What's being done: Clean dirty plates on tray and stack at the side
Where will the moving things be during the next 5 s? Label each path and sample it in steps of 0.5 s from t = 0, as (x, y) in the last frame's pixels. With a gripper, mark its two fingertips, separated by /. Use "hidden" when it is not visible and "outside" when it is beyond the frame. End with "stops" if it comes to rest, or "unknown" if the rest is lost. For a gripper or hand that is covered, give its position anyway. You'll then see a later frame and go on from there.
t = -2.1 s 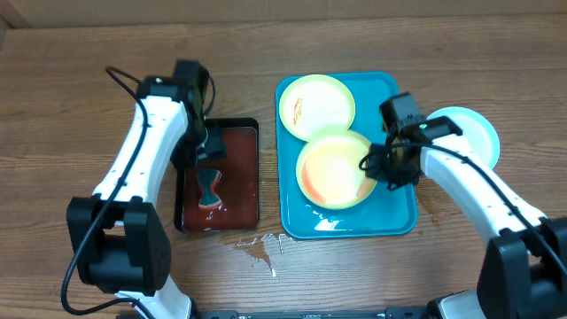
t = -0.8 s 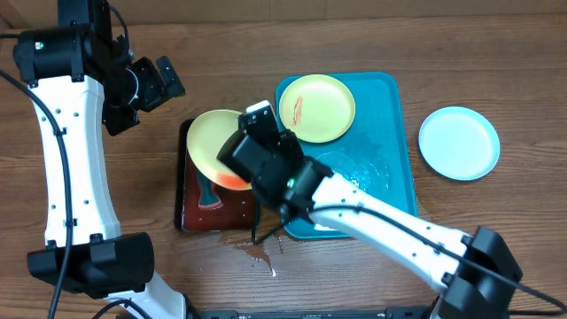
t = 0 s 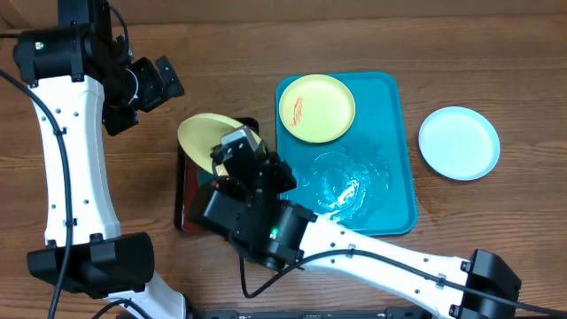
yellow plate with red liquid: (220, 147) (222, 147) (224, 145) (332, 115) (439, 84) (447, 105) (454, 126) (460, 143) stops
yellow plate with red streak: (317, 108) (317, 108) (317, 108) (317, 108) (317, 108) (317, 108) (317, 108) (318, 110) (320, 121) (331, 139) (338, 174)
robot's right gripper: (270, 143)/(270, 143) (270, 144)/(271, 144) (272, 142)/(273, 142) (311, 130)/(311, 130) (476, 123)/(476, 123) (484, 165)/(489, 173) (421, 119)/(432, 125) (349, 107)/(371, 108) (355, 120)/(355, 120) (385, 122)/(385, 122) (378, 183)/(378, 183)

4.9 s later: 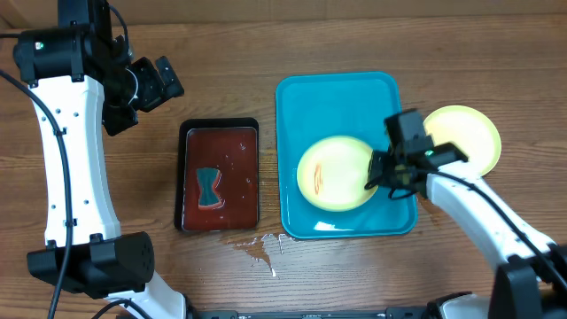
yellow plate with red streak: (338, 173) (337, 177) (337, 177) (337, 177) (337, 177) (337, 177) (335, 178) (331, 178) (328, 179) stops
green and red sponge: (209, 188) (209, 188) (209, 188) (210, 187) (209, 174) (208, 159) (208, 152) (210, 149) (211, 146) (244, 146) (297, 149)
robot's left gripper: (139, 120)/(182, 93) (165, 127)/(208, 108) (188, 172)/(221, 163) (206, 198)/(216, 195) (208, 189)/(208, 189) (206, 160)/(206, 160) (206, 160)/(206, 160) (206, 160)/(206, 160) (205, 150)/(205, 150) (220, 149)/(220, 149) (297, 142)/(297, 142)
robot's right gripper: (380, 174)/(380, 174) (375, 181)/(386, 183) (380, 166)/(393, 168) (378, 167)/(392, 169) (391, 161)/(407, 166) (394, 170)/(410, 175) (380, 174)/(394, 178) (367, 178)/(382, 180) (366, 184)/(369, 185) stops

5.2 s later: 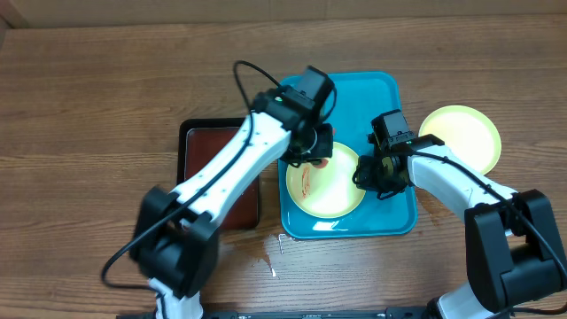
green and red sponge: (318, 151) (323, 163) (328, 176) (333, 189) (294, 178) (302, 170) (328, 173) (308, 182) (297, 164) (339, 181) (290, 166)
robot's left gripper: (317, 155)/(318, 155) (317, 179)/(317, 179) (297, 180)/(297, 180) (334, 199)/(334, 199) (286, 187)/(286, 187) (295, 175)/(296, 175) (340, 195)/(340, 195) (293, 192)/(294, 192) (296, 170)/(296, 170) (340, 190)/(340, 190) (293, 185)/(293, 185)

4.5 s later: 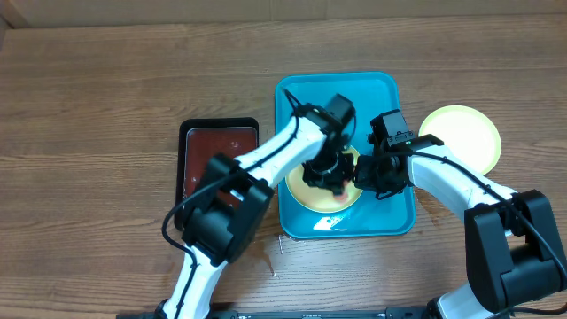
yellow plate with red streak: (324, 175) (324, 175) (327, 177) (333, 182) (322, 154) (236, 153) (231, 149) (237, 144) (234, 141) (233, 141) (221, 154)
green and red sponge: (339, 181) (290, 166) (243, 159) (222, 182) (213, 190) stops
robot's left gripper: (340, 190)/(340, 190) (293, 185)/(293, 185) (217, 156)/(217, 156) (204, 195)/(212, 192) (164, 151)/(209, 132) (111, 143)/(158, 113) stops
robot's right gripper: (363, 185)/(363, 185) (363, 185)/(363, 185) (363, 185)/(363, 185) (365, 188)/(365, 188) (361, 151)/(362, 151) (281, 140)/(281, 139) (274, 142)/(274, 142) (277, 143)/(277, 143) (273, 140)/(273, 140) (273, 140)/(273, 140) (261, 147)/(261, 147)

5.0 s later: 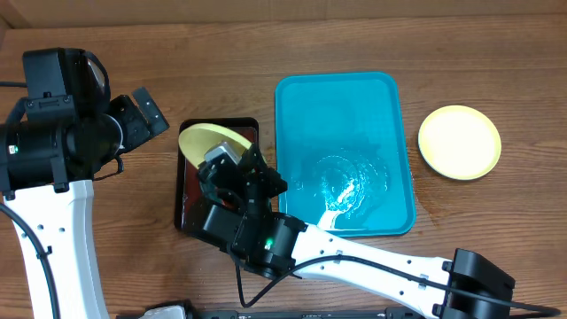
yellow plate with red streak: (221, 154) (244, 132) (305, 105) (442, 96) (460, 142) stops
robot's right gripper: (261, 147)/(261, 147) (265, 145)/(265, 145) (353, 96)/(353, 96) (500, 150)/(500, 150) (481, 167)/(490, 183) (415, 125)/(434, 135) (375, 131)/(414, 141) (375, 132)/(414, 142) (399, 114)/(446, 113) (407, 180)/(453, 174) (404, 183)/(450, 174)

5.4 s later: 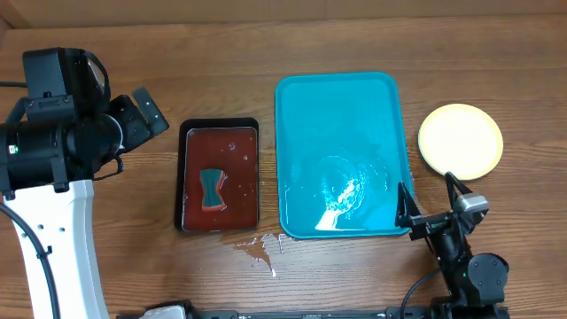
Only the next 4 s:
robot's left gripper: (110, 144)/(157, 114) (110, 144)/(157, 114) (100, 134)/(150, 105) (100, 148)/(154, 131) (137, 190)/(183, 181) (151, 192)/(194, 184) stops

